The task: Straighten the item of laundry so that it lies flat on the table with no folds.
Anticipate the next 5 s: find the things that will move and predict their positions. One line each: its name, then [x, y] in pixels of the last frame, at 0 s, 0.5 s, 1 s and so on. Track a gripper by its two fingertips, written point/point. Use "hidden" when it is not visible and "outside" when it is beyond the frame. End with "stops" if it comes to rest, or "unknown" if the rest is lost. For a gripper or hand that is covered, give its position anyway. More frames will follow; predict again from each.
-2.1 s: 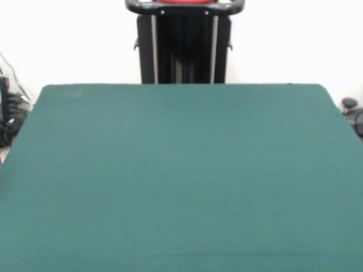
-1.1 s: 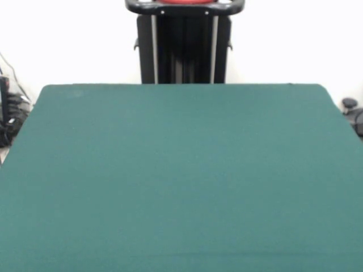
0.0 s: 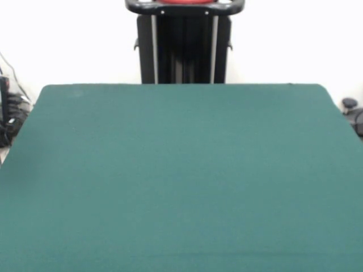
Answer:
blue denim jeans: hidden [7, 14] [15, 17] [29, 17] [45, 21] [62, 28] [84, 32] [103, 40] [115, 47] [118, 51] [111, 56]

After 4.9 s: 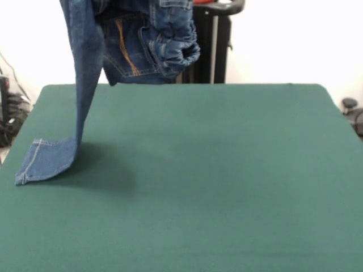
blue denim jeans: [115, 53] [103, 63] [107, 65] [131, 68] [137, 76] [139, 85] [142, 93] [148, 97] [162, 103] [169, 108] [170, 109]
gripper: outside outside outside outside outside outside [139, 14]/[138, 14] [145, 18]/[145, 18] [174, 27]/[174, 27] [197, 33]/[196, 33] [194, 38]/[194, 38]

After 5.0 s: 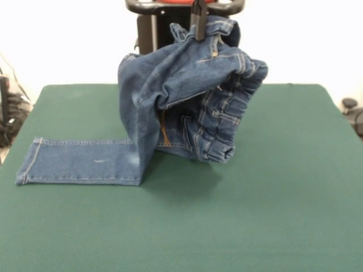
blue denim jeans: [170, 109] [178, 107] [185, 102] [189, 101] [186, 107] [188, 116] [190, 119] [194, 118] [201, 117] [199, 122] [185, 131]
gripper: [194, 37]/[194, 37] [204, 31]/[204, 31] [214, 22]/[214, 22] [219, 20]/[219, 20] [216, 31]/[216, 31] [215, 52]/[215, 52] [221, 59]/[221, 59] [233, 56]/[233, 56] [257, 50]/[257, 50] [246, 68]/[246, 68] [221, 99]/[221, 99]

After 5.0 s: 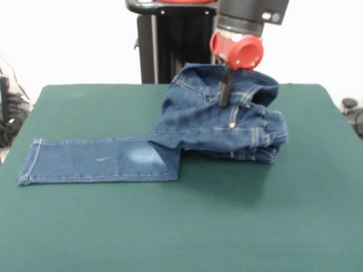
blue denim jeans: [185, 131] [183, 135] [181, 137] [182, 137] [189, 136] [199, 135] [200, 137] [201, 138] [203, 138] [206, 139] [211, 144]
gripper: [218, 103]/[218, 103] [215, 120]/[215, 120] [213, 126]/[213, 126] [213, 129]/[213, 129] [230, 123]/[230, 123] [261, 118]/[261, 118] [256, 127]/[256, 127] [259, 127]/[259, 127] [271, 124]/[271, 123] [279, 126]/[279, 126] [288, 131]/[288, 131]

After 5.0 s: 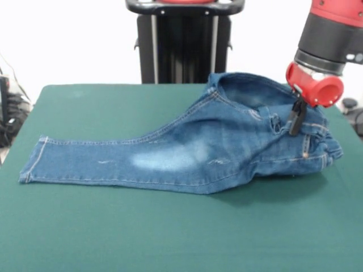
blue denim jeans: [211, 144] [220, 149] [233, 154] [241, 163] [241, 165] [244, 175] stops
gripper: [288, 131]/[288, 131] [305, 132]/[305, 132] [324, 132]/[324, 132] [351, 142]/[351, 142] [350, 150]/[350, 149] [358, 157]/[346, 144] [357, 156]/[345, 143] [354, 130]/[342, 119] [333, 62]/[323, 57] [252, 24]/[251, 23] [221, 34]/[221, 33]

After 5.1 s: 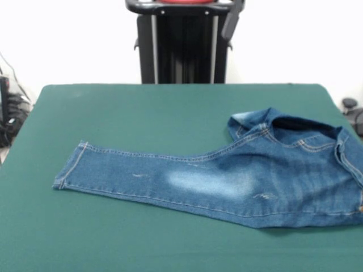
gripper: [221, 35]/[221, 33] [224, 38]/[222, 35] [195, 14]/[195, 11] [185, 14]/[185, 11] [200, 52]/[197, 47] [196, 78]/[193, 72] [200, 95]/[196, 88] [218, 94]/[212, 88] [246, 82]/[238, 77] [268, 75]/[258, 70] [258, 76]/[249, 70]

